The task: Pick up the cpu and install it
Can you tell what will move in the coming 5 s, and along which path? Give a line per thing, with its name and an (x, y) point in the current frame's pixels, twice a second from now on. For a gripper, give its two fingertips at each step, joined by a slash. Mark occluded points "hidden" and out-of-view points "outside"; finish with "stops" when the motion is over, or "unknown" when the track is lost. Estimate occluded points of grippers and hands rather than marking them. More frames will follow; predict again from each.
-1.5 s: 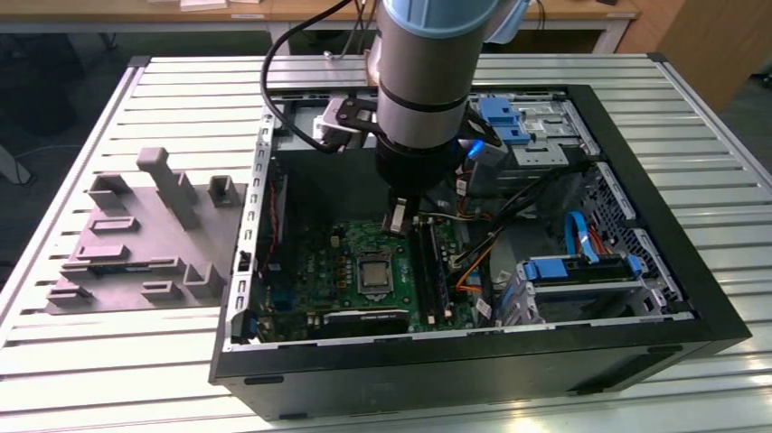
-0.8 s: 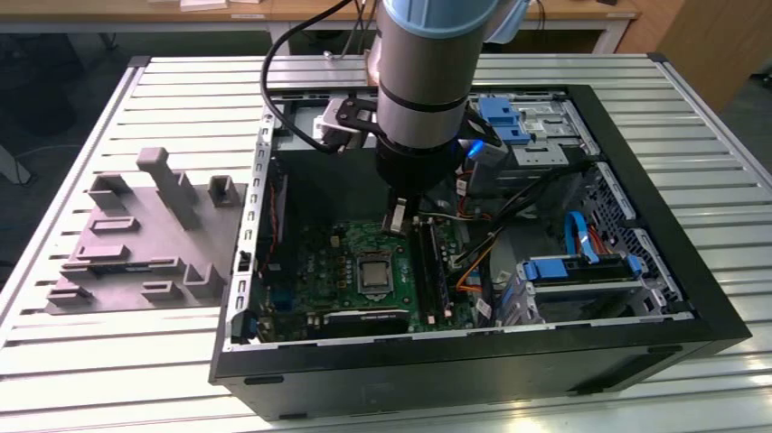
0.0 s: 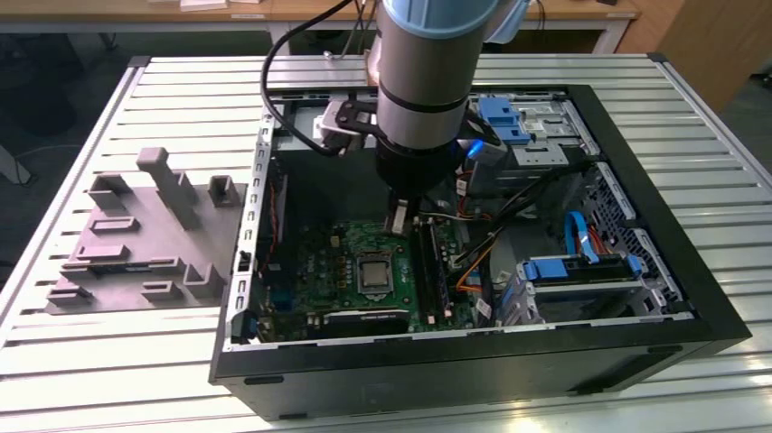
gripper: (405, 239)/(405, 239) (405, 240)/(405, 241) (405, 245)/(405, 245) (405, 247)/(405, 248) (404, 249)/(404, 250) (403, 253)/(403, 253) (403, 257)/(403, 257) (403, 262)/(403, 263) (404, 268)/(404, 269) (404, 275)/(404, 276) (404, 281)/(404, 281)

